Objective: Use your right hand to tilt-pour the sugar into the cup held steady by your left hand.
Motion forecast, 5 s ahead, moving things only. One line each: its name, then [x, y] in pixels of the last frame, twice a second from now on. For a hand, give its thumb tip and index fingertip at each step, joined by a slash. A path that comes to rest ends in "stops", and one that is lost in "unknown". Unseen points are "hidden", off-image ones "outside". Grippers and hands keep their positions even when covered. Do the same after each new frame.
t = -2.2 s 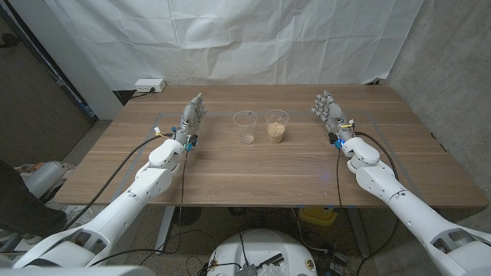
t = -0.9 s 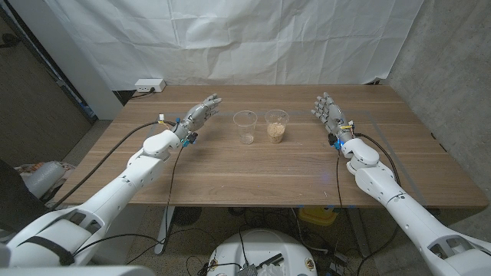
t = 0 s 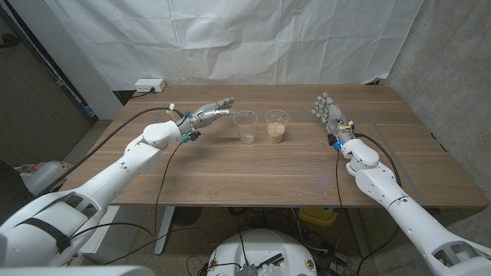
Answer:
clear plastic cup: [245, 126] [245, 126] [245, 126] [245, 126] [245, 126] [244, 124] [242, 121] [240, 118] [239, 116] stops
left robot hand: [236, 112]/[234, 98] [240, 119]/[239, 103] [241, 125]/[243, 106] [242, 128]/[244, 110] [247, 129]/[247, 111] [248, 126]/[247, 111] [247, 123]/[247, 111] [245, 119]/[245, 108] [244, 117]/[244, 106] stops
right robot hand: [326, 98]/[325, 93] [327, 99]/[326, 93] [328, 99]/[327, 93] [329, 99]/[328, 93] [330, 99]/[329, 93] [328, 99]/[328, 93] [325, 99]/[324, 93] [316, 98]/[315, 94] [307, 101]/[309, 99] [295, 108]/[302, 106] [283, 115]/[295, 109]

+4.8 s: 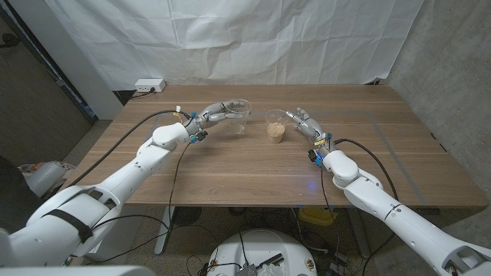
clear plastic cup: [239, 115] [238, 114] [237, 114] [236, 113] [234, 113] [235, 113] [239, 113] [245, 113] [248, 113] [251, 112] [254, 112]
clear plastic cup: [276, 125] [276, 125] [276, 125] [276, 125] [276, 124] [278, 122] [281, 120] [284, 113] [285, 111] [286, 109] [288, 107]
left robot hand: [242, 116]/[242, 104] [242, 115]/[242, 103] [240, 114]/[240, 103] [240, 113]/[240, 102] [238, 112]/[238, 102] [239, 112]/[239, 101] [243, 112]/[242, 102] [249, 113]/[249, 102] [252, 113]/[251, 102] [256, 113]/[254, 102] [259, 113]/[257, 102]
right robot hand: [287, 112]/[298, 108] [277, 119]/[292, 110] [270, 123]/[286, 111] [265, 126]/[282, 112] [264, 126]/[279, 114] [267, 121]/[279, 113] [272, 117]/[284, 110] [273, 113]/[287, 103] [274, 112]/[288, 100] [276, 111]/[290, 98] [277, 110]/[291, 96]

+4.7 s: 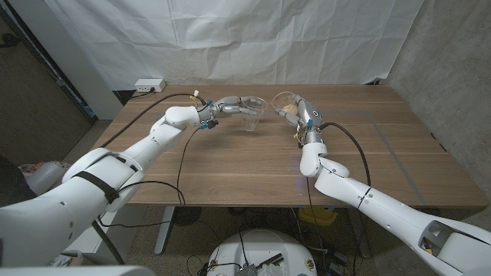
clear plastic cup: [252, 112] [255, 112] [258, 112] [259, 112] [261, 111] stops
clear plastic cup: [287, 108] [288, 107] [289, 105] [291, 103] [292, 102] [293, 101] [292, 100] [291, 99] stops
left robot hand: [257, 113]/[255, 102] [260, 113]/[258, 102] [262, 113]/[261, 102] [264, 112]/[262, 102] [266, 112]/[264, 101] stops
right robot hand: [276, 110]/[290, 97] [277, 110]/[291, 95] [277, 110]/[292, 94] [278, 110]/[292, 93] [279, 110]/[293, 91] [281, 109]/[293, 89] [281, 108]/[292, 88] [280, 107]/[291, 86] [280, 106]/[289, 86] [280, 106]/[287, 85] [281, 105]/[285, 84]

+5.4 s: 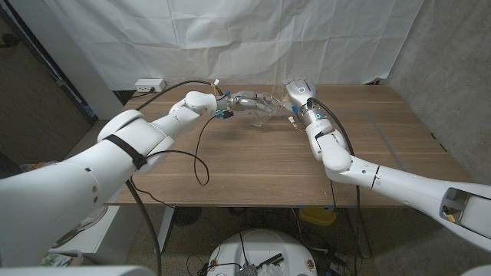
robot's right hand: [283, 91] [282, 89] [281, 88] [281, 88] [283, 87] [286, 89] [291, 87] [292, 83] [290, 84] [288, 83] [286, 84]

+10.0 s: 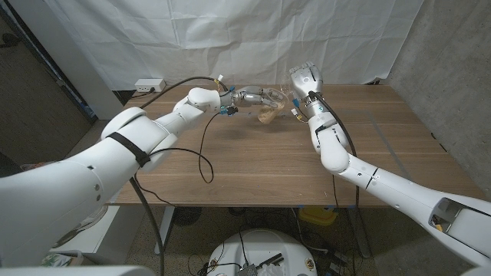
clear plastic cup: [272, 105] [269, 104] [264, 101] [258, 102] [253, 106] [248, 112] [244, 117] [243, 120] stops
clear plastic cup: [296, 80] [300, 82] [301, 89] [302, 94] [302, 100] [301, 105] [299, 110] [298, 115] [298, 119] stops
left robot hand: [277, 105]/[276, 95] [273, 104]/[273, 93] [268, 101]/[270, 90] [263, 102]/[264, 91] [258, 104]/[256, 94] [254, 109]/[250, 100] [250, 114]/[245, 105] [249, 116]/[244, 108] stops
right robot hand: [292, 90]/[290, 70] [294, 90]/[299, 70] [292, 93]/[304, 79] [291, 94]/[305, 86] [291, 97]/[304, 91] [291, 102]/[302, 98] [289, 106]/[301, 103] [288, 111]/[299, 108] [288, 115]/[299, 112] stops

